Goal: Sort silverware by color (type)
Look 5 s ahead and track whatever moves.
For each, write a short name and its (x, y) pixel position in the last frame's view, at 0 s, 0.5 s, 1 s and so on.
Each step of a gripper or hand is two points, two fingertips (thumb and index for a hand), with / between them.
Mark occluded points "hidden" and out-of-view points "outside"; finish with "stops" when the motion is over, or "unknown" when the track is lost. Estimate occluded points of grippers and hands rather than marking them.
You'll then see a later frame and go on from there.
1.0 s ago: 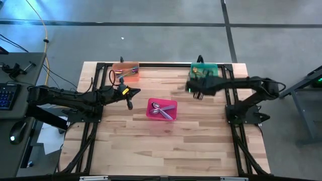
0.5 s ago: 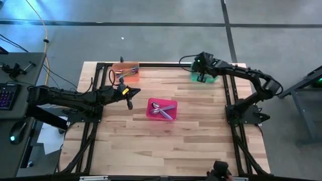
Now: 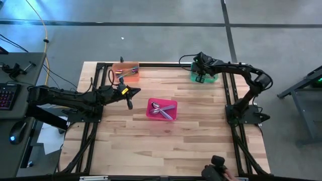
robot's left gripper: (141, 89)/(141, 89) (141, 92)/(141, 92) (137, 97)/(137, 97) (134, 98)/(134, 98) (132, 98)/(132, 98) (127, 96)/(127, 96) (127, 99)/(127, 99) (126, 92)/(126, 92) stops
robot's right gripper: (199, 70)/(199, 70) (197, 67)/(198, 64) (186, 77)/(186, 77) (191, 86)/(191, 86) (199, 85)/(199, 85) (202, 86)/(202, 86) (206, 87)/(206, 87) stops

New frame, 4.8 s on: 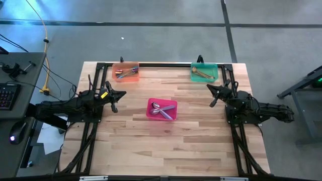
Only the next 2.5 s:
human hand: outside outside (24, 139)/(9, 127) (24, 137)/(11, 126) (23, 135)/(15, 124) (23, 133)/(18, 123)

